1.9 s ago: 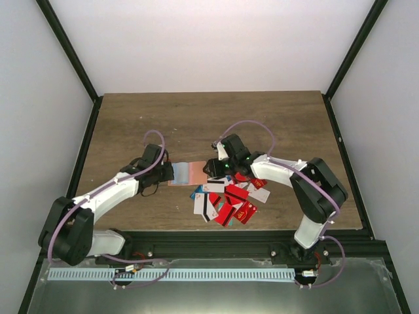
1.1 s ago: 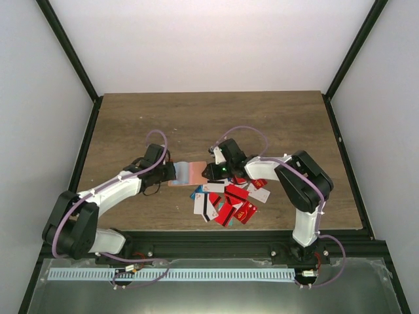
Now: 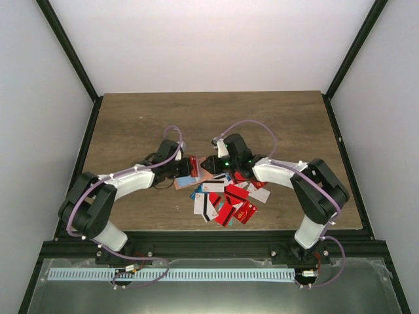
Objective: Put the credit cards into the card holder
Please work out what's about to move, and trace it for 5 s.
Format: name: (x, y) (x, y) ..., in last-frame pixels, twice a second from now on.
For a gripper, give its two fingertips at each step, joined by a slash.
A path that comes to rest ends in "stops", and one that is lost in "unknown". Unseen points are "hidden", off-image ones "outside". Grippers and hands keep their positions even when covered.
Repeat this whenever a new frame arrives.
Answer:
robot's left gripper: (192, 167)/(192, 167) (195, 167)/(195, 167) (192, 168)/(193, 168) (193, 168)/(193, 168) (193, 167)/(193, 167) (194, 166)/(194, 165) (189, 168)/(193, 167) (173, 172)/(177, 170) (171, 177)/(173, 177) stops

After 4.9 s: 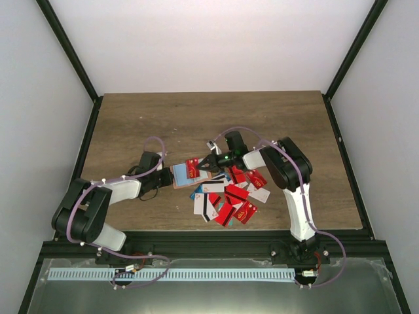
red VIP credit card: (192, 168) (192, 170) (190, 171) (188, 172) (183, 172) (182, 173) stops
robot's right gripper: (197, 168)/(197, 168) (196, 170)/(196, 170) (194, 171)/(194, 171) (192, 171)/(192, 171) (186, 172)/(186, 172) (185, 172)/(186, 172) (182, 173)/(188, 174) (184, 174)/(191, 173) (187, 174)/(188, 174) stops

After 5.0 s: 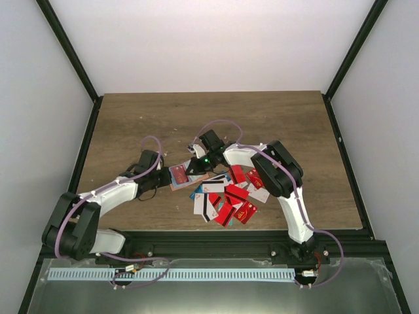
robot's left gripper: (169, 177)/(170, 176) (172, 179)/(172, 179) (173, 178)/(174, 178) (175, 176)/(176, 175) (175, 173)/(176, 173) (170, 175)/(177, 173) (171, 176)/(178, 173) (171, 176)/(178, 174) (172, 176)/(179, 174) (172, 175)/(179, 172) (174, 171)/(181, 169)

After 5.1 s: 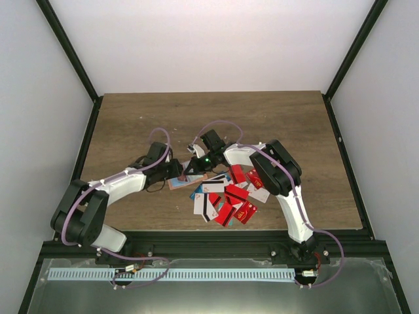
pink card holder with clear sleeves: (187, 173) (191, 172) (195, 171) stops
robot's left gripper: (175, 169)/(182, 168) (179, 167)/(186, 165) (186, 164)/(193, 163) (196, 161)/(204, 160) (207, 164)/(215, 163) (197, 164)/(204, 164) (186, 170)/(193, 170) (187, 170)/(194, 170) (189, 170)/(195, 170) (185, 167)/(192, 167) (187, 170)/(193, 170)
robot's right gripper: (185, 174)/(185, 174) (188, 172)/(191, 172) (201, 166)/(207, 166) (217, 168)/(225, 169) (222, 164)/(229, 165) (215, 164)/(221, 165) (211, 167)/(216, 169) (209, 167)/(214, 169) (204, 167)/(208, 168) (193, 164)/(198, 165) (203, 164)/(208, 166)

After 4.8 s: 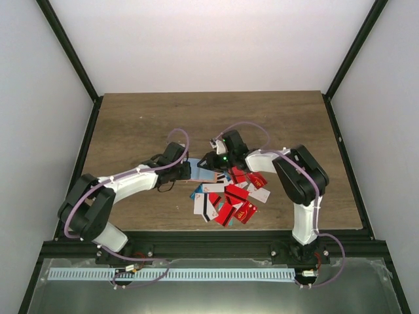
robot's left gripper: (183, 170)/(189, 170) (191, 170)/(196, 170) (191, 171)/(196, 172) (191, 172)/(196, 172) (191, 172)/(196, 172) (191, 172)/(196, 172) (191, 172)/(196, 172) (191, 169)/(197, 170) (192, 166)/(199, 167) (194, 164)/(201, 165) (197, 167)/(204, 168)
robot's right gripper: (198, 165)/(203, 166) (205, 166)/(211, 167) (206, 169)/(212, 170) (207, 169)/(213, 171) (208, 170)/(215, 171) (206, 170)/(212, 171) (201, 169)/(207, 170) (198, 169)/(203, 170) (197, 168)/(202, 170) (198, 166)/(203, 168) (205, 166)/(210, 167)

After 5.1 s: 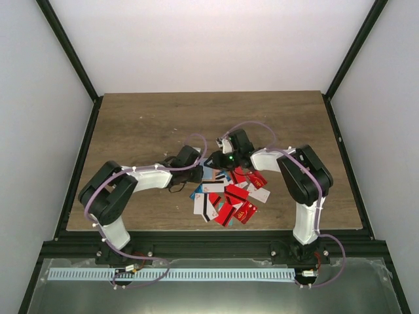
robot's left gripper: (196, 172)/(202, 173) (197, 173)/(202, 174) (199, 173)/(199, 173) (199, 173)/(199, 173) (199, 173)/(199, 173) (199, 173)/(199, 173) (199, 173)/(199, 173) (191, 174)/(200, 174) (176, 176)/(186, 175) (167, 176)/(178, 174) (163, 178)/(173, 176)
robot's right gripper: (204, 164)/(210, 166) (205, 165)/(210, 166) (206, 164)/(211, 165) (203, 167)/(209, 168) (204, 170)/(210, 172) (203, 172)/(207, 174) (205, 175)/(205, 176) (204, 175)/(204, 175) (196, 174)/(196, 174) (181, 170)/(185, 170) (168, 170)/(176, 169)

